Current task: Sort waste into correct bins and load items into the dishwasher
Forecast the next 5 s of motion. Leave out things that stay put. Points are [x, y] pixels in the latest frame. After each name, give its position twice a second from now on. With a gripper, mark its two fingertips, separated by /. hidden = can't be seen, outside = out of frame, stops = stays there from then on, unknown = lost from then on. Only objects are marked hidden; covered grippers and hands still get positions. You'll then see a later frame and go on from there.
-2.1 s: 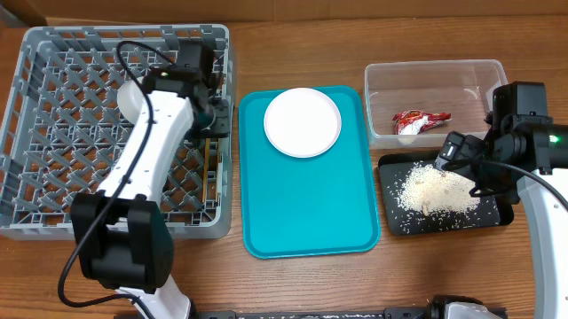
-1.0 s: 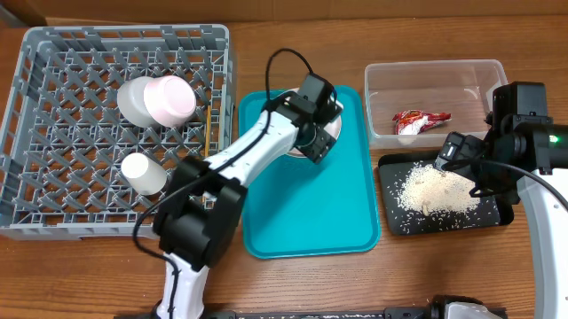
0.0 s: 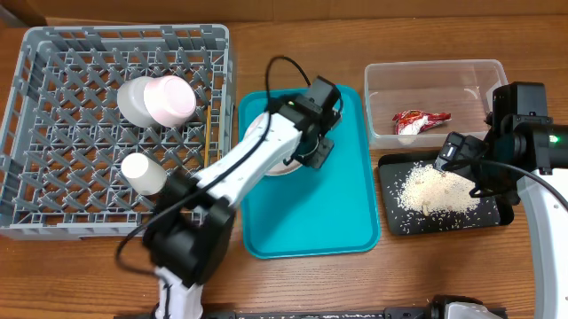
white round plate: [279, 142] [255, 106] [241, 92] [227, 96] [218, 100] stops
robot's left gripper: [312, 156]/[312, 156] [286, 115]/[286, 115] [252, 92]/[252, 92] [237, 94]/[237, 94] [212, 96]/[227, 91] [166, 104]/[202, 97] [117, 173]/[167, 156] [100, 201]/[159, 187] [124, 224]/[179, 212] [138, 230]/[186, 212] [139, 230]/[186, 212]
robot's right gripper: [441, 163]/[489, 186] [441, 165]/[489, 188] [441, 168]/[489, 192] [441, 167]/[489, 191] [441, 168]/[489, 192] [442, 134]/[488, 157] [431, 114]/[477, 129] [435, 123]/[483, 135] [441, 179]/[492, 191] [441, 181]/[492, 192] [453, 153]/[508, 158]

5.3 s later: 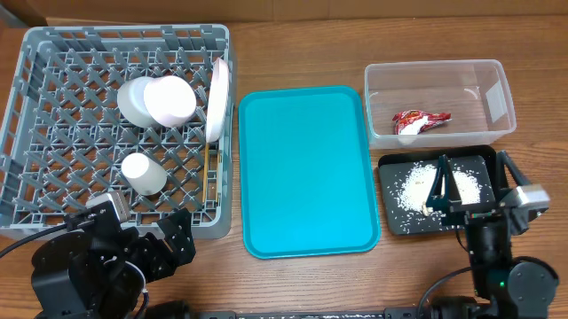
robot's left gripper: [139, 230]/[186, 212] [139, 230]/[186, 212] [139, 230]/[186, 212] [139, 230]/[186, 212] [135, 230]/[183, 211] [140, 196]/[189, 190] [152, 184]/[198, 182] [157, 189]/[201, 186] stops
robot's right gripper: [442, 157]/[497, 153] [433, 170]/[484, 167] [414, 179]/[459, 178] stops

